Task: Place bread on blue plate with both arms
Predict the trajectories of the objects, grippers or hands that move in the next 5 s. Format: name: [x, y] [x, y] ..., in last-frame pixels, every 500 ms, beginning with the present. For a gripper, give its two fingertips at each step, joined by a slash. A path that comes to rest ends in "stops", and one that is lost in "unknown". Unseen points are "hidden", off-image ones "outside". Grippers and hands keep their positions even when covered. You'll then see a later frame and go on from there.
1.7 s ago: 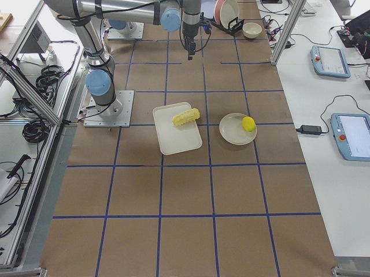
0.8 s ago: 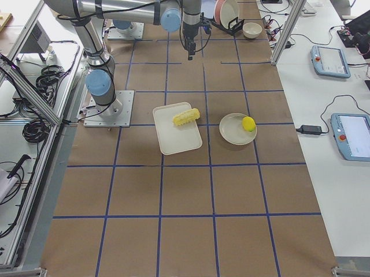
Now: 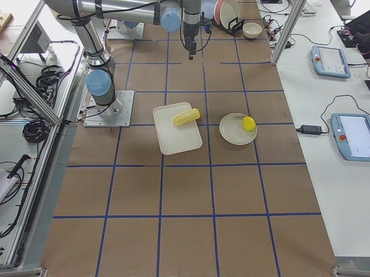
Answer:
blue plate: [209, 8] [209, 8] [209, 8] [209, 8] [209, 8] [209, 6] [209, 1] hidden hidden hidden [204, 44]
robot's left gripper: outside outside outside [214, 1]/[213, 4] [212, 5]/[212, 6] [212, 4]/[212, 4] outside outside outside [196, 15]/[196, 15] [203, 33]/[203, 34]

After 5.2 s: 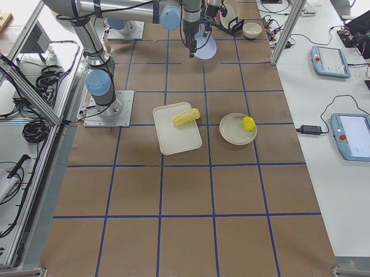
blue plate: [204, 46] [203, 57] [202, 58] stops
robot's left gripper: [205, 37]/[205, 38] [207, 44]/[207, 45] [209, 29]/[210, 32] [201, 1]/[201, 7] outside outside stops
robot's right gripper: [188, 48]/[192, 58] [188, 48]/[191, 58] [187, 48]/[191, 58] [187, 48]/[191, 58] [187, 48]/[191, 58] [188, 48]/[191, 58] [188, 48]/[191, 58] [189, 52]/[193, 62] [188, 77]/[195, 87] [188, 105]/[194, 116] [185, 111]/[190, 123]

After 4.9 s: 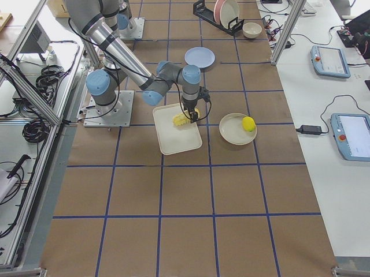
yellow ridged bread: [186, 117] [185, 105] [184, 91] [193, 69] [202, 52] stops
robot's right gripper: [186, 111]/[193, 123] [182, 115]/[184, 120] [185, 92]/[186, 94] [198, 64]/[198, 65] [204, 50]/[205, 51] [203, 52]/[206, 57] [207, 49]/[212, 58] [206, 56]/[211, 66] [194, 65]/[197, 76] [188, 63]/[190, 75] [186, 62]/[189, 74]

